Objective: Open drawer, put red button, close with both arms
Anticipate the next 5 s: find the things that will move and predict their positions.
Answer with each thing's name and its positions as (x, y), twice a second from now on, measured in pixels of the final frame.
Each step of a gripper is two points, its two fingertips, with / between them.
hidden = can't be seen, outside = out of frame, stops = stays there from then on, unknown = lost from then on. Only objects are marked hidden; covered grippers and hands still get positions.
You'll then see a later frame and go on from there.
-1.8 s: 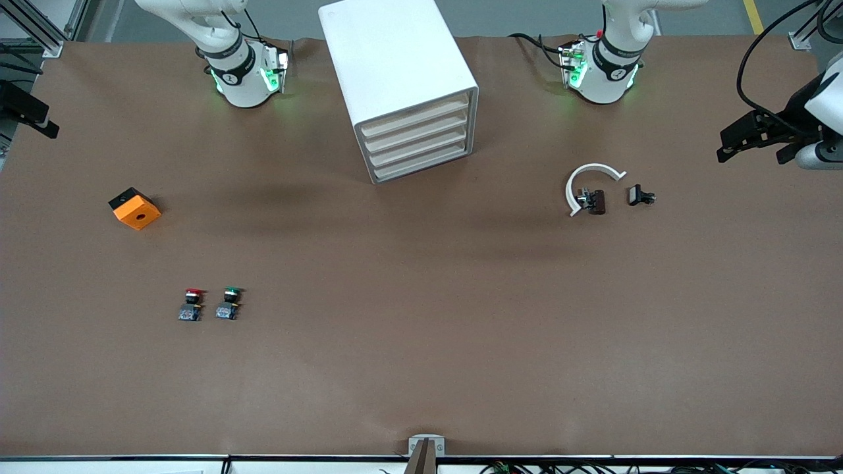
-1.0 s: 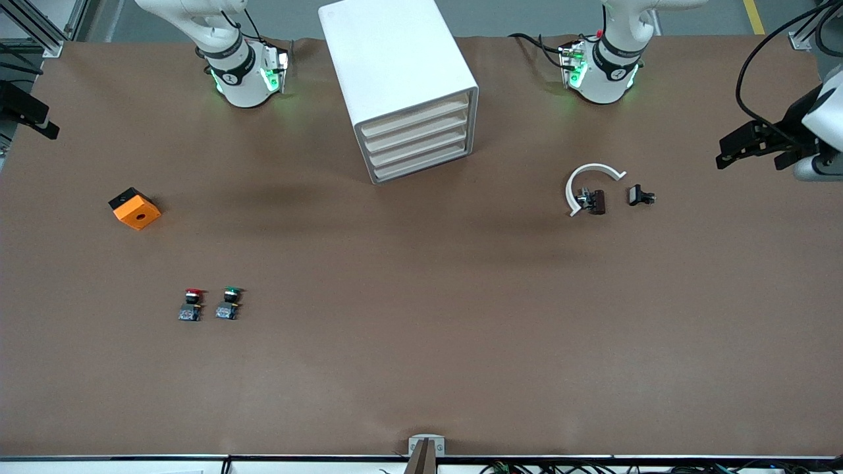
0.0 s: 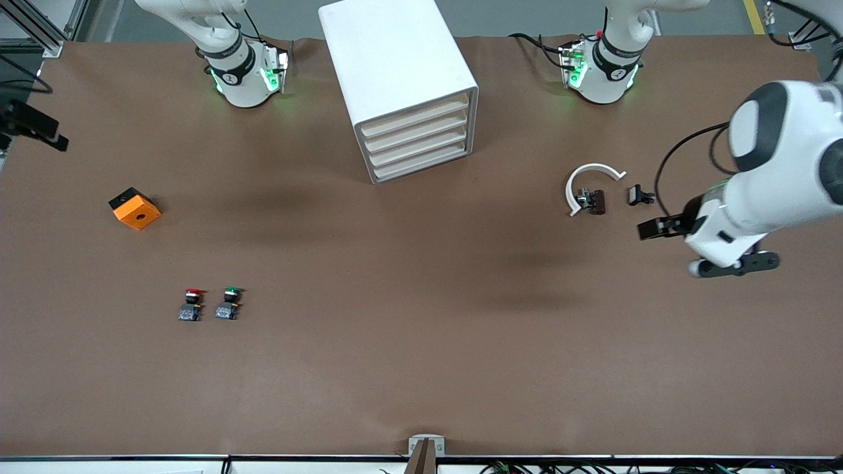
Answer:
robot's left gripper: (641, 236)/(686, 229) (555, 243)/(595, 230) (488, 244)/(514, 216) (473, 223)/(487, 188) (468, 182)/(475, 153) (457, 164)/(461, 143) (449, 147)/(452, 134) (442, 130)/(445, 118) (440, 119)/(440, 116) (441, 121)/(441, 118) (447, 134)/(448, 131)
robot's right gripper: (16, 146)/(70, 148) (52, 210)/(98, 213) (75, 254)/(117, 261) (131, 296)/(169, 299) (155, 305)/(190, 308) (163, 309)/(197, 310) (167, 309)/(201, 310) (172, 307)/(205, 309) (176, 308)/(206, 309) (190, 311)/(205, 312) (189, 306)/(203, 308)

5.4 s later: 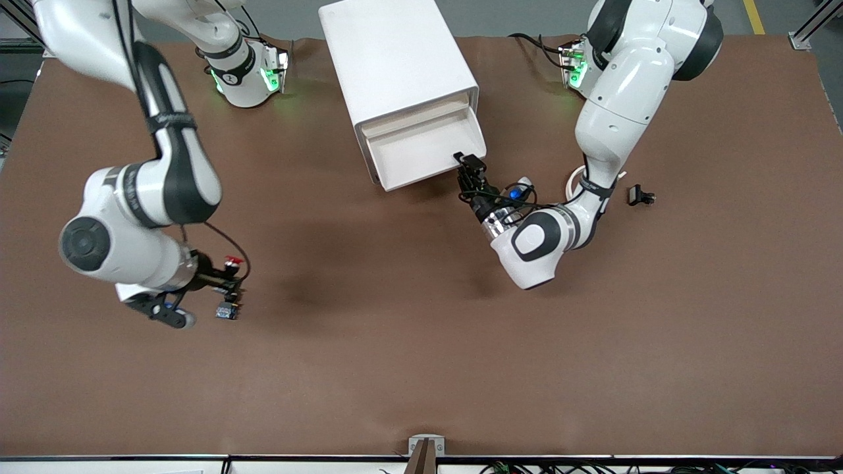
red push button: (229, 274) (295, 221) (352, 176) (378, 164) (404, 152) (426, 144) (432, 151) (435, 159) (432, 165) (430, 171) (429, 171)
white cabinet drawer: (419, 136) (423, 146) (427, 154) stops
robot's left gripper: (454, 154)/(455, 151) (460, 166)/(462, 162) (465, 175)/(468, 167) (466, 186)/(474, 164) (469, 204)/(484, 175) (478, 230)/(501, 200) (478, 264)/(504, 238) (463, 285)/(492, 262) (439, 264)/(474, 248) (430, 248)/(466, 236) (422, 231)/(457, 221)
robot's right gripper: (221, 278)/(236, 284) (285, 219)/(299, 230) (350, 167)/(361, 181) (378, 141)/(388, 155) (396, 137)/(407, 150) (414, 147)/(424, 159) (422, 147)/(433, 159) (427, 154)/(438, 166) (421, 154)/(438, 173) (414, 147)/(443, 172) (345, 141)/(389, 159)

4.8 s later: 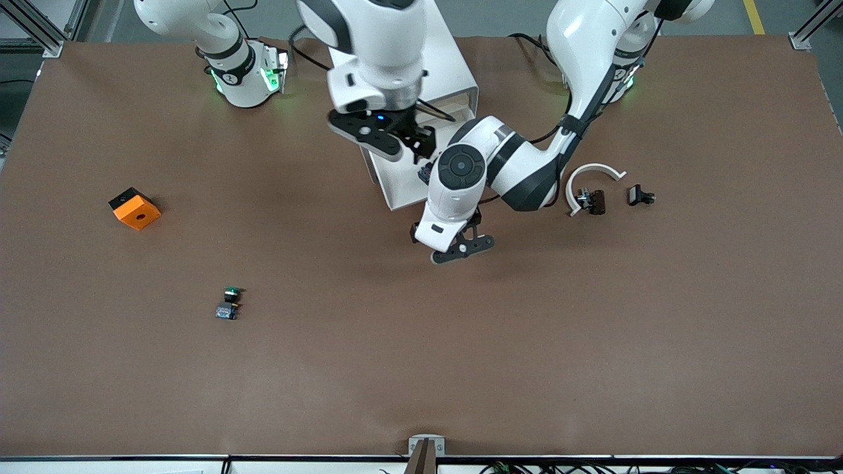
white cabinet drawer: (427, 154) (426, 153) (422, 145) (417, 130) (411, 115) (407, 104) stops
robot's left gripper: (425, 239)/(460, 228) (417, 216)/(452, 207) (406, 200)/(441, 190) (397, 180)/(429, 167) (390, 166)/(419, 150) (389, 161)/(417, 142) (393, 172)/(422, 154) (445, 246)/(477, 226) (556, 293)/(593, 273) (688, 246)/(734, 236) (716, 205)/(761, 203)
robot's right gripper: (375, 139)/(415, 159) (263, 164)/(313, 176) (109, 190)/(162, 194) (54, 184)/(106, 184) (56, 194)/(108, 194) (27, 191)/(79, 189) outside/(53, 176) outside/(45, 155) outside/(57, 150) outside/(55, 146) (0, 131)/(56, 131)

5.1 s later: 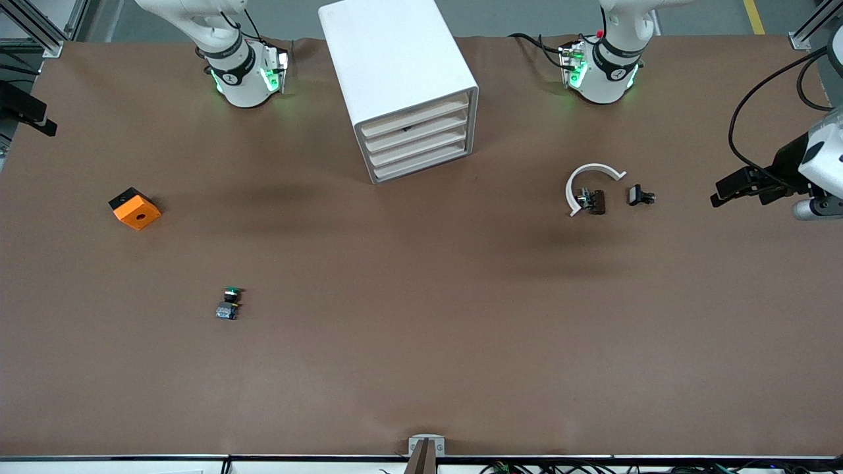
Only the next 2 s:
robot's left gripper: (715, 203)/(760, 201) (727, 205)/(776, 204) (754, 182)/(809, 182) (761, 176)/(819, 176) (755, 176)/(815, 175)

